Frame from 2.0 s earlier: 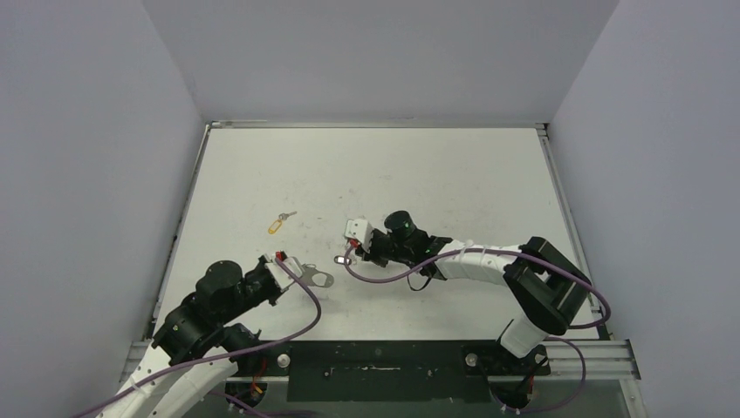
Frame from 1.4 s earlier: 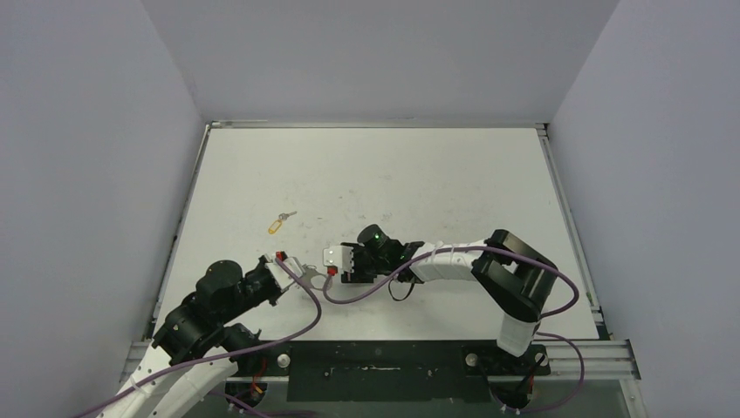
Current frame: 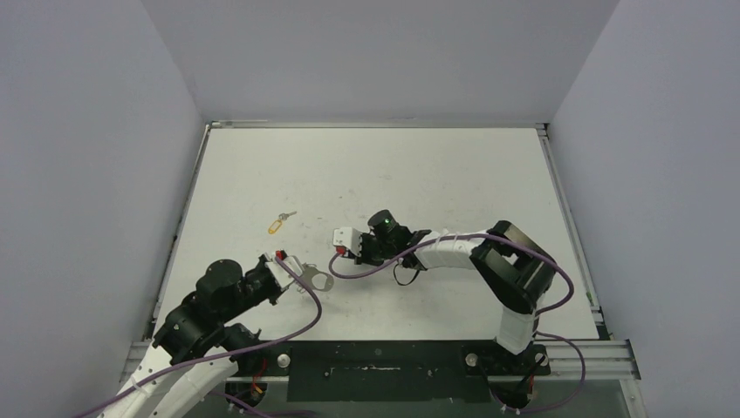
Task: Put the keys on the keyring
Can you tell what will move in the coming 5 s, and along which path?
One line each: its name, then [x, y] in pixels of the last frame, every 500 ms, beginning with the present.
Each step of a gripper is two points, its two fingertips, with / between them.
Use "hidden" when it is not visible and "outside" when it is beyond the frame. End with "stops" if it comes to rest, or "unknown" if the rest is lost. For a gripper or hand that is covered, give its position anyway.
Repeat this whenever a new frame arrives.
metal keyring plate with rings: [314, 278] [319, 281] [340, 281] [357, 285] [370, 286] [375, 286] stops
key with black tag: hidden [363, 255] [388, 242] [400, 243] [396, 256] [387, 267] hidden hidden hidden [377, 271] [389, 263]
robot's left gripper: [300, 264]/[301, 267] [305, 265]/[307, 268] [326, 263]/[328, 265] [359, 272]/[360, 275] [366, 268]/[367, 271] stops
robot's right gripper: [357, 257]/[357, 255] [367, 256]/[367, 254] [387, 240]/[389, 238] [404, 241]/[405, 240] [395, 260]/[396, 258] [387, 265]/[388, 263] [377, 275]/[377, 273] [375, 275]/[376, 273] [368, 281]/[368, 278] [371, 271]/[372, 269] [387, 253]/[388, 251]

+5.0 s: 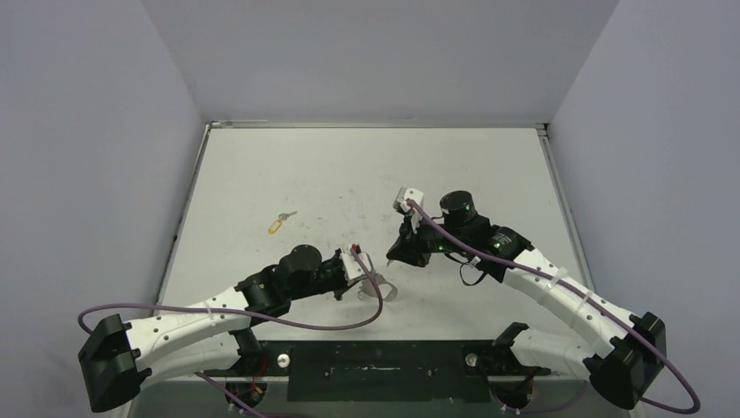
key with black tag: [390, 262] [382, 269] [379, 272] [379, 271] hidden hidden [383, 267] hidden hidden hidden [387, 278]
robot's right gripper: [387, 255]/[388, 253] [377, 273]/[377, 271] [375, 272]/[375, 270] [376, 268]/[376, 265] [375, 266]/[376, 263] [376, 266]/[376, 263] [381, 259]/[381, 257] [377, 264]/[378, 262] [375, 267]/[375, 265] stops

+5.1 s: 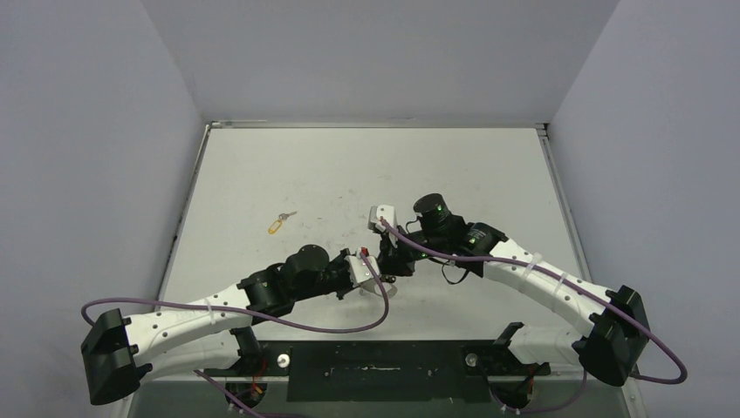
key with black tag: [387, 278] [388, 278] [390, 274] [384, 278] [381, 278] [379, 278] [377, 277] [377, 273] hidden hidden [371, 271]
robot's right gripper: [372, 271]/[372, 269] [373, 268]/[373, 265] [377, 263]/[378, 261] [377, 263]/[381, 249] [378, 263]/[386, 240] [385, 282]/[400, 251] [393, 252]/[421, 223] [388, 266]/[400, 248] [368, 290]/[369, 287] [368, 273]/[370, 271] [375, 273]/[391, 252]

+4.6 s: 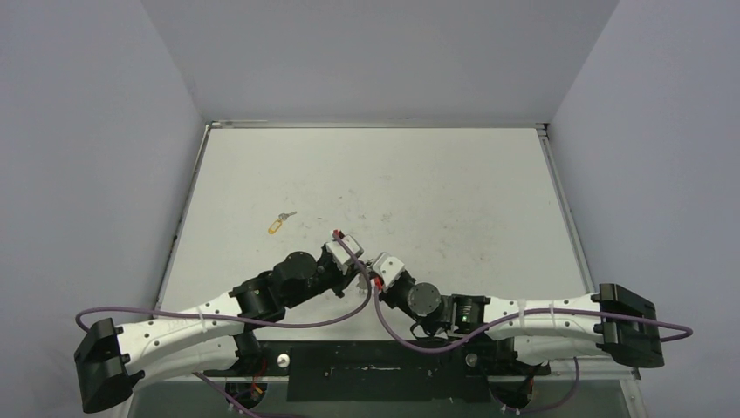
metal keyring plate with rings: [367, 278] [371, 281] [373, 286] [375, 292] [377, 295] stops
key with black tag: hidden [371, 271] [371, 281] [370, 290] [370, 296] [372, 295] stops
robot's left gripper: [363, 263]/[365, 265] [361, 262]/[363, 264] [366, 275]/[367, 278] [370, 280]/[371, 283] [371, 278]/[372, 282] [364, 277]/[367, 289] [365, 273]/[368, 285] [369, 276]/[371, 283] [376, 279]/[377, 289] stops
robot's right gripper: [370, 271]/[372, 269] [379, 267]/[393, 245] [373, 281]/[377, 258] [369, 285]/[369, 277] [371, 282]/[371, 279] [378, 277]/[378, 274] [378, 281]/[378, 279] [377, 287]/[377, 284] stops

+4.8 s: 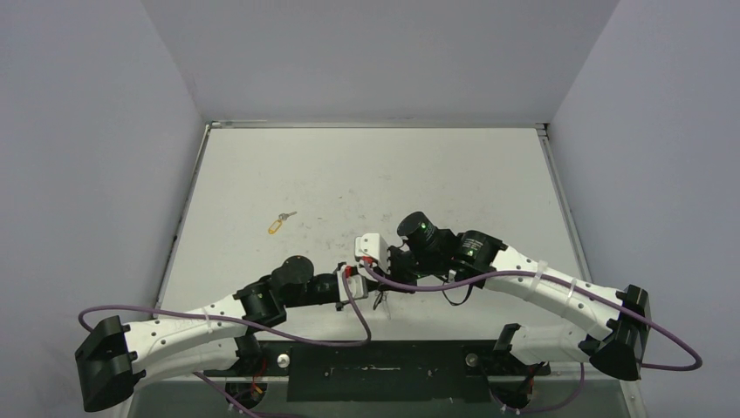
metal keyring plate with rings: [380, 294] [381, 291] [380, 292] [378, 295] [376, 296] [378, 296] [379, 294] [391, 285] [397, 283] stops
key with black tag: [377, 299] [375, 293] [373, 291] [371, 294] [370, 295] [371, 294] [380, 303] [408, 357] stops
robot's left gripper: [379, 283]/[380, 287] [376, 276]/[377, 279] [373, 276]/[374, 279] [372, 277]/[373, 280] [372, 278]/[373, 281] [371, 278]/[372, 281] [371, 277]/[372, 280] [369, 270]/[373, 283] [360, 260]/[376, 282] [349, 255]/[368, 266] [340, 265]/[355, 270]
robot's right gripper: [378, 287]/[378, 284] [373, 281]/[376, 257] [381, 272]/[382, 254] [371, 276]/[370, 267] [373, 283]/[372, 261] [372, 281]/[372, 276] [376, 280]/[376, 269] [382, 276]/[386, 257] [409, 259]/[437, 244] [410, 263]/[434, 255] [374, 268]/[382, 264]

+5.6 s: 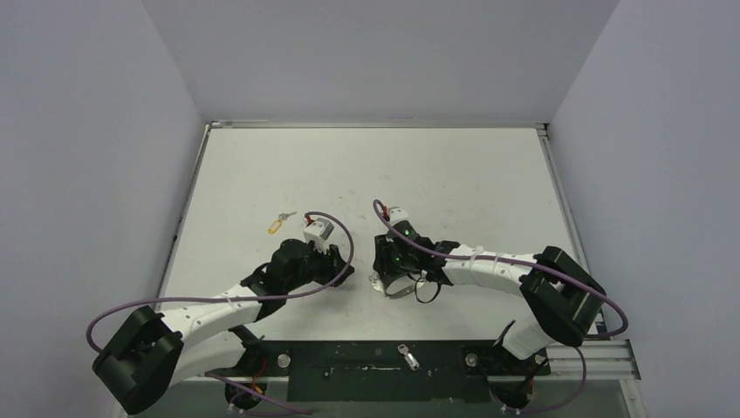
robot's left gripper: [342, 263]/[352, 268] [346, 267]/[355, 271] [346, 268]/[355, 272] [345, 265]/[355, 270] [343, 265]/[355, 270] [343, 267]/[355, 271] [351, 270]/[364, 272] [355, 268]/[369, 271] [347, 259]/[361, 264] [355, 255]/[367, 265] [358, 259]/[368, 272]
robot's right gripper: [375, 266]/[384, 264] [380, 268]/[387, 266] [360, 277]/[367, 272] [366, 278]/[371, 273] [365, 279]/[375, 271] [367, 278]/[377, 271] [401, 256]/[412, 253] [415, 270]/[426, 268] [409, 265]/[420, 263] [403, 263]/[411, 254] [397, 265]/[404, 256]

